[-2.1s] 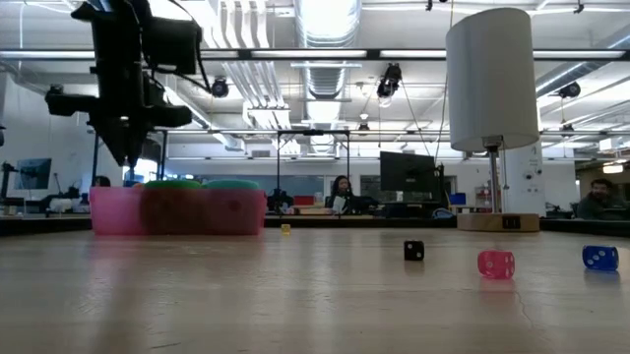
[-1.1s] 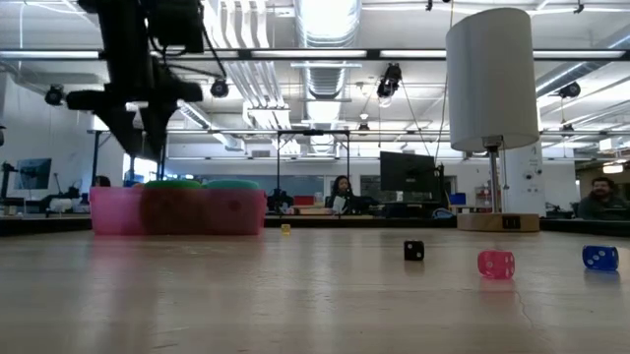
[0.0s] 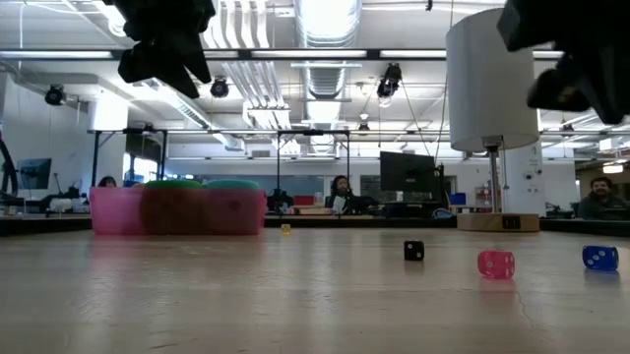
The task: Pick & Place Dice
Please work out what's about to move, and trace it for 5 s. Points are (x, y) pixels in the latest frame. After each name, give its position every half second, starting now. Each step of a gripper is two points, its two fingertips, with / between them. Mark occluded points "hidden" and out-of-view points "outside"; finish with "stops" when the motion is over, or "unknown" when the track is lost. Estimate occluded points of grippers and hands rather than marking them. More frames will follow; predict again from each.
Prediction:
small blue die: (600, 259) (600, 259) (600, 259) (597, 258) (536, 257) (400, 251) (340, 249) stops
small black die: (413, 251) (413, 251) (413, 251) (413, 251) (413, 251) (363, 249) (320, 248) stops
robot's left gripper: (198, 97)/(209, 82) (199, 97)/(209, 82) (199, 98)/(208, 82) (199, 98)/(208, 82) (198, 97)/(206, 82) (198, 96)/(203, 82) (197, 96)/(203, 80) (198, 96)/(203, 79) (218, 81)/(223, 62) (246, 54)/(247, 34) (281, 48)/(278, 27)
robot's right gripper: outside/(622, 120) outside outside outside (562, 277)/(555, 280) (410, 263)/(408, 264) (367, 251)/(365, 253) (403, 139)/(402, 142) (469, 84)/(467, 89) (489, 60)/(486, 66) (495, 44)/(492, 51)

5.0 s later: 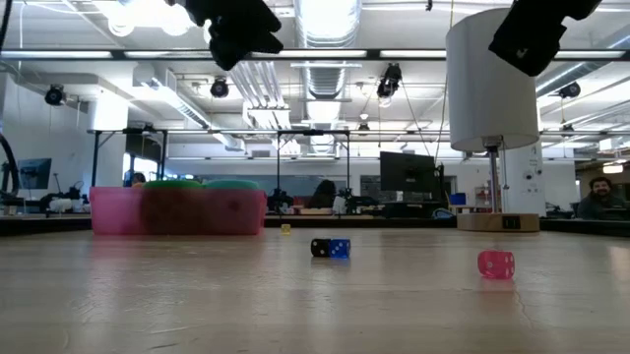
small black die: (320, 248) (320, 248) (320, 248) (320, 248) (320, 248) (320, 248) (320, 248) (306, 179) (259, 141) (204, 114) (160, 115)
robot's left gripper: (281, 48)/(278, 27) (306, 86)/(300, 71) (321, 115)/(314, 103) (317, 201)/(310, 197) (329, 235)/(322, 234) (328, 249)/(321, 250) (324, 256)/(320, 257) (309, 199)/(307, 198) (262, 79)/(265, 76) (192, 87)/(197, 85) (164, 116)/(170, 114)

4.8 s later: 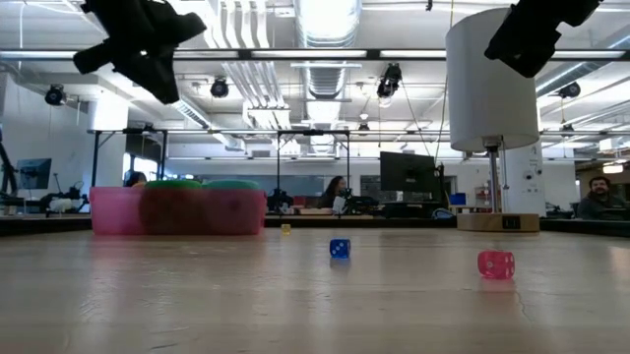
small black die: (171, 97) (147, 140) (137, 177) (131, 184) hidden hidden hidden hidden hidden hidden hidden
large green die: (172, 206) (172, 206) (172, 206) (172, 206) (178, 206) (183, 206) (185, 205) (187, 203) (185, 204) stops
robot's left gripper: (172, 101)/(177, 100) (143, 145)/(150, 145) (135, 179)/(142, 179) (129, 189)/(140, 188) (130, 189)/(149, 187) (129, 189)/(156, 186) (129, 188)/(159, 185) (134, 184)/(163, 180) (136, 182)/(160, 179) (161, 175)/(180, 171) (152, 188)/(171, 185)

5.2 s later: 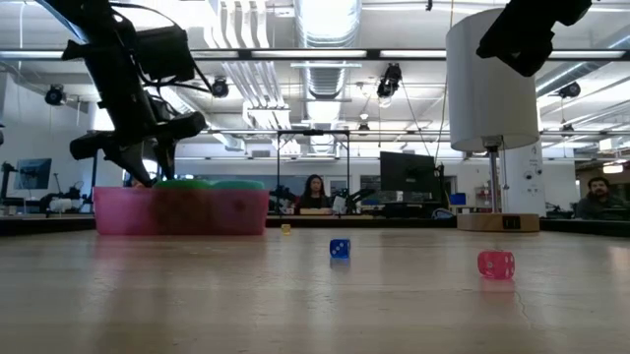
robot's left gripper: (151, 188)/(172, 184) (162, 177)/(180, 173) (150, 175)/(168, 171) (168, 148)/(181, 140) (223, 63)/(220, 45) (233, 83)/(226, 63) (232, 83)/(227, 62) (230, 85)/(223, 64) stops
robot's right gripper: (482, 50)/(479, 56) (482, 50)/(480, 56) (482, 50)/(480, 56) (482, 50)/(480, 56) (484, 50)/(481, 56) (600, 103)/(591, 111) outside outside (542, 272)/(529, 276) (402, 255)/(397, 258) (381, 216)/(378, 219)

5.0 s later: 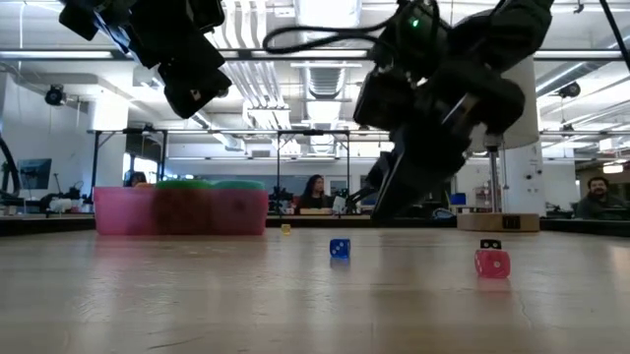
robot's left gripper: (228, 84)/(220, 63) (231, 79)/(224, 58) (239, 71)/(232, 50) (251, 63)/(245, 42) (288, 99)/(283, 83) (287, 144)/(283, 132) (286, 160)/(281, 151) (296, 157)/(289, 149) (338, 202)/(334, 198) (342, 236)/(338, 236) (341, 253)/(338, 254)
robot's right gripper: (380, 220)/(377, 224) (422, 135)/(418, 140) (467, 72)/(462, 78) (509, 90)/(503, 95) (549, 94)/(542, 101) (571, 67)/(563, 75) (572, 50)/(565, 59) stops

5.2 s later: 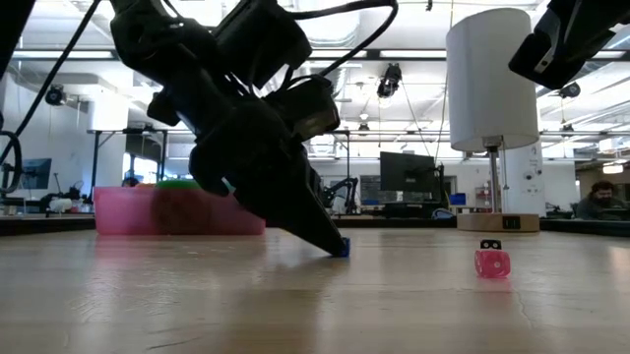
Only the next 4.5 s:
small blue die: (341, 248) (329, 193) (289, 102) (240, 95) (206, 115) (180, 139) (157, 162) (147, 178) (151, 177) (153, 177)
robot's left gripper: (341, 254)/(339, 255) (335, 211)/(334, 210) (288, 96)/(289, 93) (242, 92)/(245, 90) (205, 119)/(209, 117) (185, 139)/(189, 138) (152, 169)/(157, 169) (142, 180)/(155, 180) (146, 179)/(166, 176) (146, 179)/(169, 176)
robot's right gripper: (571, 48)/(563, 57) (570, 49)/(562, 58) (552, 56)/(546, 64) (550, 58)/(543, 65) (540, 61)/(534, 68) (503, 74)/(500, 79) stops

